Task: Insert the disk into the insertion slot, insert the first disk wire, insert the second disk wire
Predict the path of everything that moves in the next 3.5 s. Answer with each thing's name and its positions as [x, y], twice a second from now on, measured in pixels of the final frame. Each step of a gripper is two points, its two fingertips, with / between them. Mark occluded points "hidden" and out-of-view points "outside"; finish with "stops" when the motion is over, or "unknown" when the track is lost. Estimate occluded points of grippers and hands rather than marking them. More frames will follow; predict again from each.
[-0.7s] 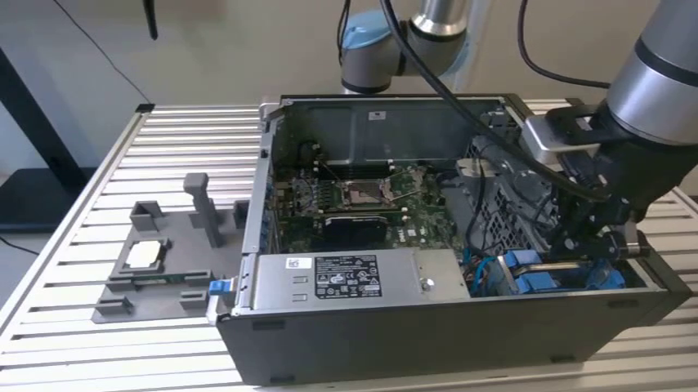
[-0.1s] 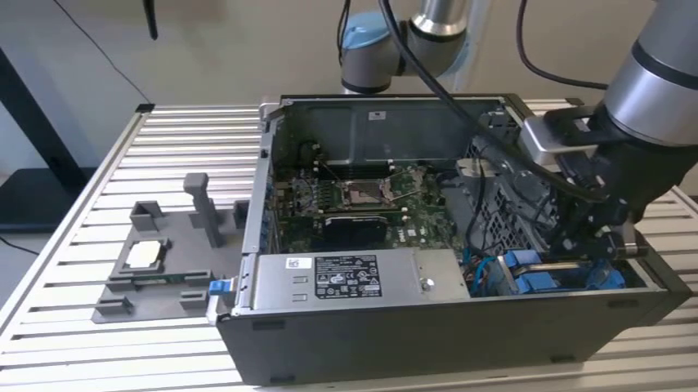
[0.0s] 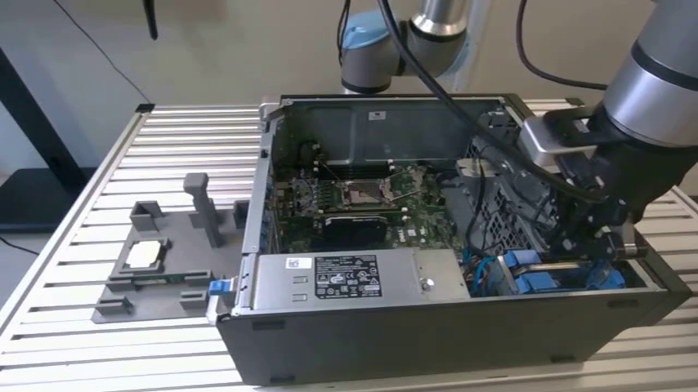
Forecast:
gripper: [558, 247]/[560, 252] [557, 249]/[559, 254] [554, 247]/[559, 258] [558, 240]/[563, 251] [564, 229]/[569, 241] [569, 221]/[574, 232] [572, 216]/[578, 228] [572, 216]/[578, 227]

